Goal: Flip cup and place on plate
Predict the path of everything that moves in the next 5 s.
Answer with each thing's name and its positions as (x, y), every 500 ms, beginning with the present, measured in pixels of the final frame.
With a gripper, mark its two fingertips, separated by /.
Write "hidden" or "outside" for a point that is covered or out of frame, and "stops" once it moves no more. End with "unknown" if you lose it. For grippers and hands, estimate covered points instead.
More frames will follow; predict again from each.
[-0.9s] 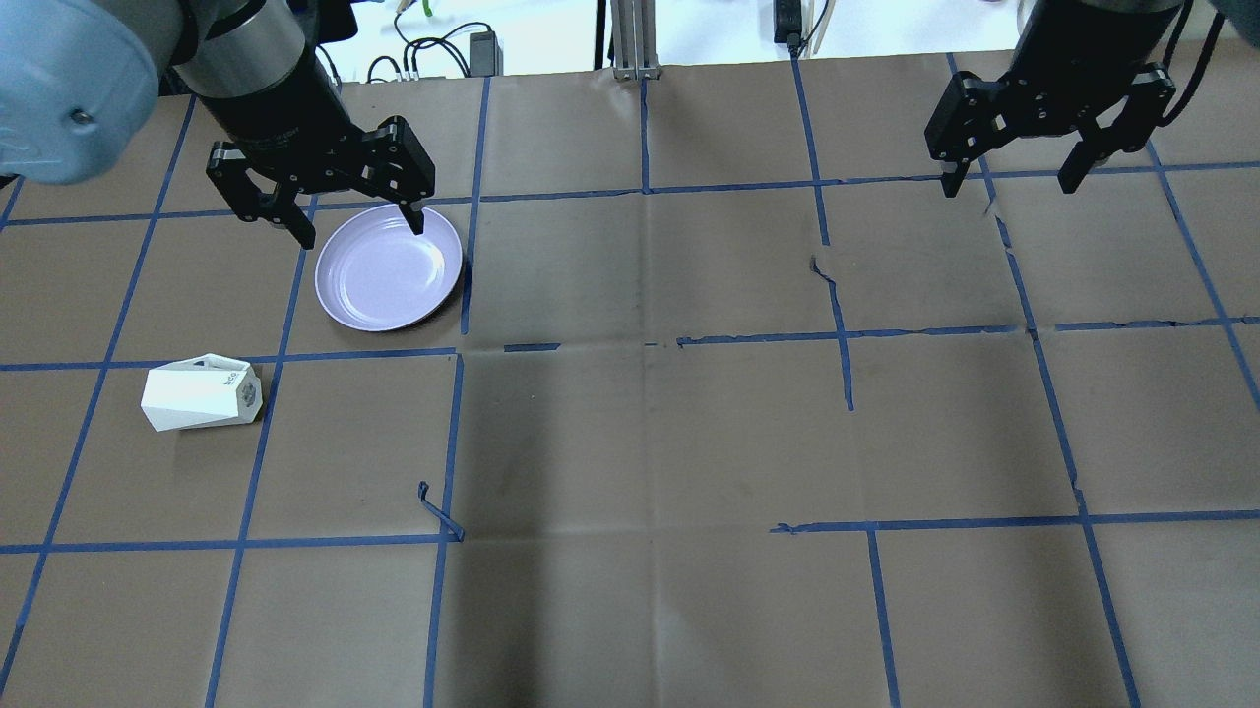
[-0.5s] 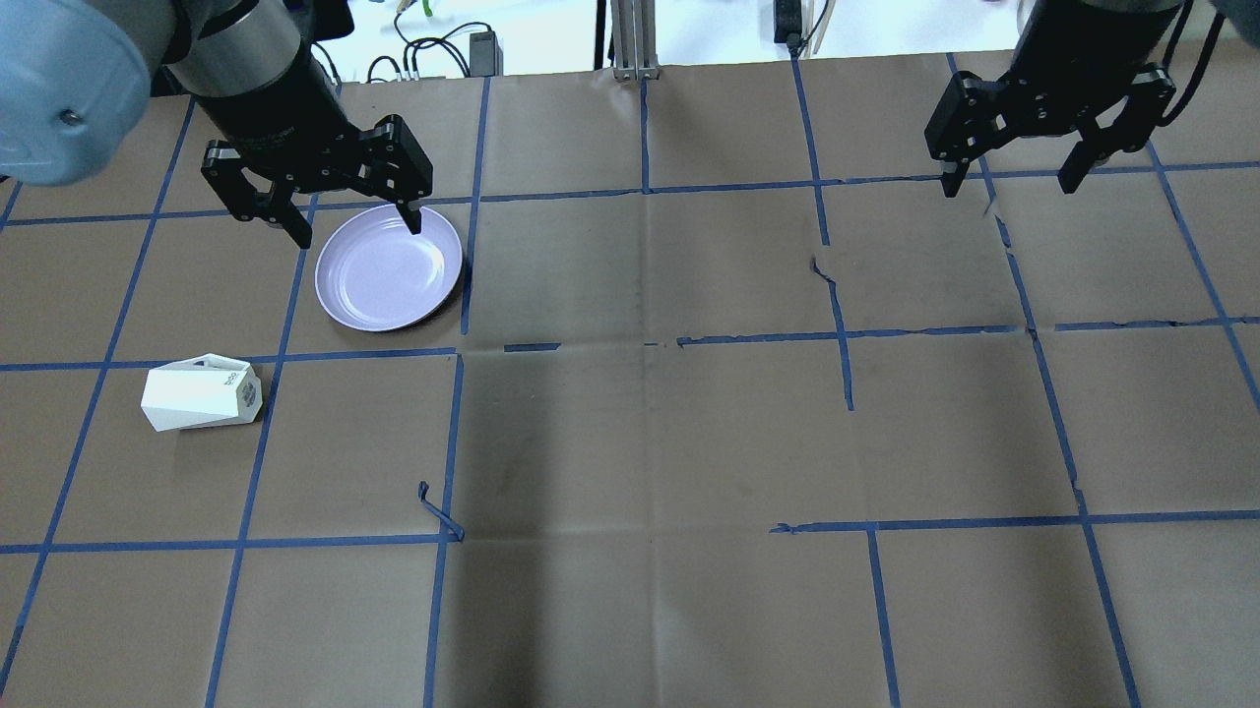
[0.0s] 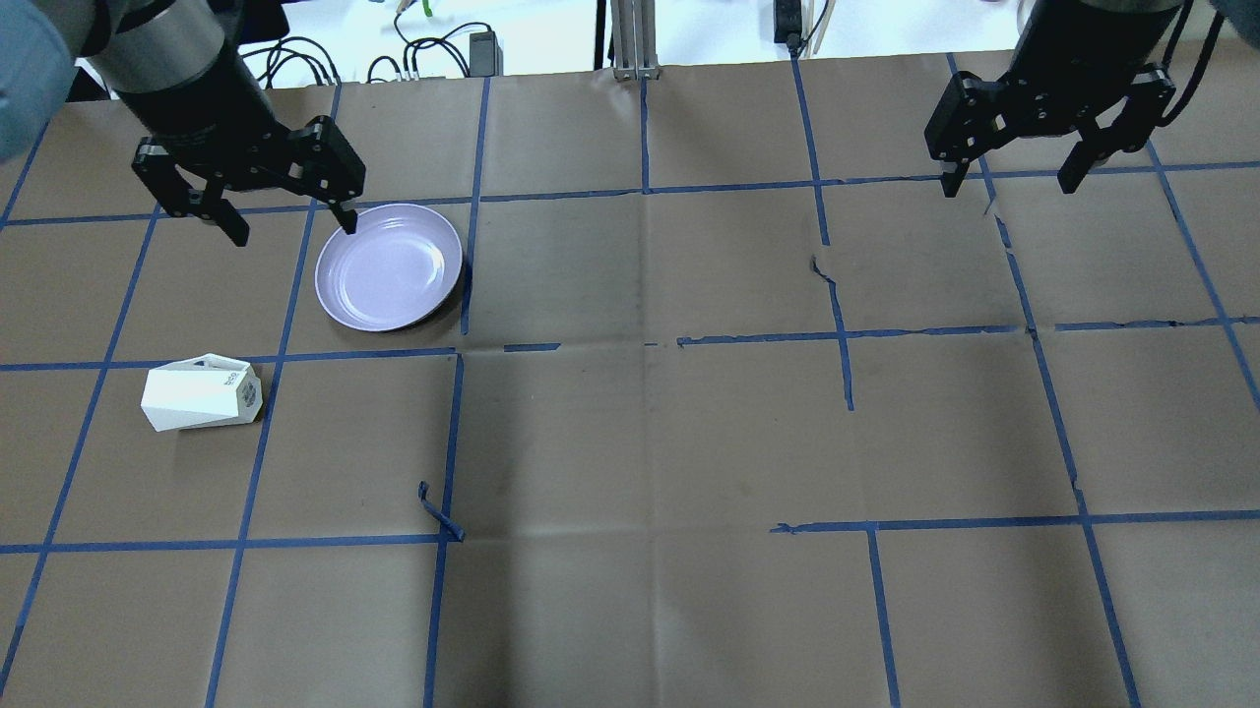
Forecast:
white faceted cup: (201, 393) (201, 393) (201, 393) (201, 393) (201, 393) (201, 393) (201, 393) (169, 372) (129, 342) (148, 292) (191, 246)
robot's left gripper: (255, 238)/(354, 226) (9, 244)/(101, 236) outside (7, 337)/(29, 311) (121, 367)/(103, 343) (177, 390)/(145, 365) (186, 384)/(157, 362) (176, 369)/(172, 365) (100, 315)/(99, 313) (59, 257)/(59, 254) (213, 200)/(216, 198)

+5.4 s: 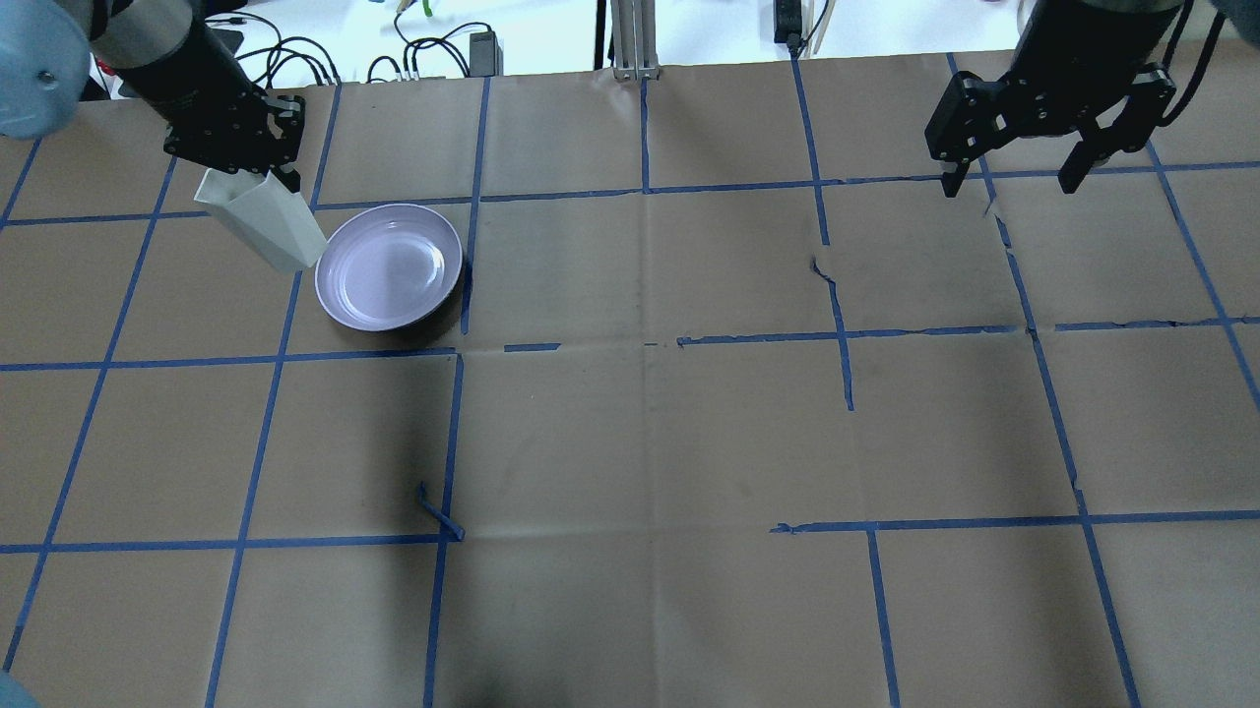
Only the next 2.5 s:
white faceted cup: (262, 218) (321, 243) (367, 260) (381, 258) (374, 250) (370, 246)
robot's left gripper: (288, 186)/(292, 185) (344, 211)/(347, 210) (390, 236)/(393, 235) (387, 236)/(405, 235) (333, 235)/(404, 229) (336, 247)/(426, 237)

